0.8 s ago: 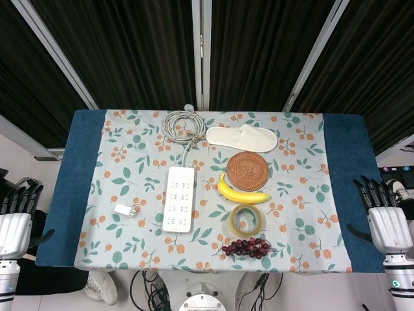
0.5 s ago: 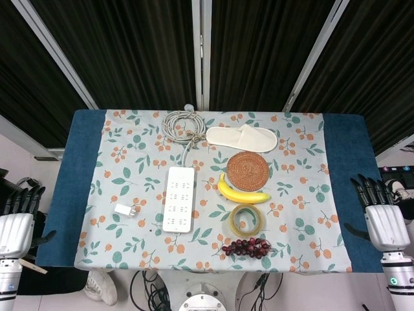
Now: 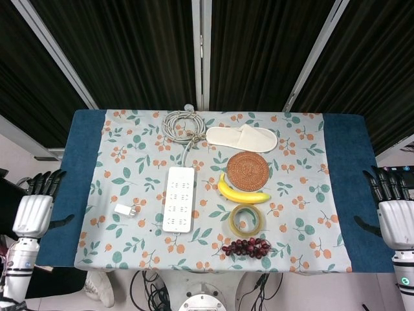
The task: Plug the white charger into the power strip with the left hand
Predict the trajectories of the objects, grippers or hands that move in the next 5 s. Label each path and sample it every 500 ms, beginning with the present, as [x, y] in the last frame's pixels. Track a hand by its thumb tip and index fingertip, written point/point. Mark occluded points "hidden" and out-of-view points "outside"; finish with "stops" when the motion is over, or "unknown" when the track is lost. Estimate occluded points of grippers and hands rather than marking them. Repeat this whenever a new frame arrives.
white charger: [125, 211] [125, 211] [125, 211] [127, 211] [131, 211] [136, 212] [145, 212] [151, 213] stops
left robot hand: [74, 216]/[65, 172] [99, 207]/[97, 166] [113, 206]/[115, 167] [118, 212]/[121, 172] [122, 213]/[125, 172] [127, 209]/[130, 169] [136, 210]/[142, 170] [143, 213]/[152, 173] [142, 220]/[150, 191] [149, 220]/[155, 200] [153, 218]/[158, 204]
right robot hand: [354, 217]/[363, 171] [352, 218]/[361, 172] [352, 219]/[361, 173] [354, 220]/[363, 174] [356, 221]/[365, 175] [357, 221]/[367, 175] [360, 221]/[371, 176] [363, 222]/[376, 177] [364, 215]/[377, 168] [363, 214]/[375, 168] [362, 216]/[374, 169]

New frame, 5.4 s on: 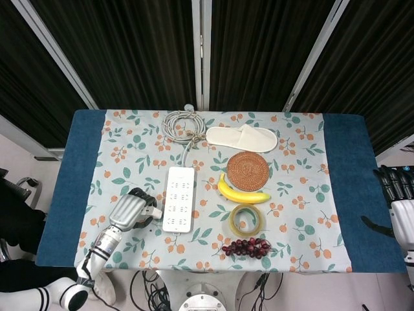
white charger: [151, 212] [155, 200] [166, 185] [170, 180] stops
left robot hand: [153, 217]/[156, 205] [155, 205]/[159, 192] [168, 191]/[173, 178] [172, 186]/[177, 173] [172, 186]/[178, 174] [174, 187]/[180, 174] [174, 187]/[180, 174] [174, 187]/[180, 175] [172, 190]/[181, 171] [158, 188]/[168, 157] [84, 196]/[77, 161]

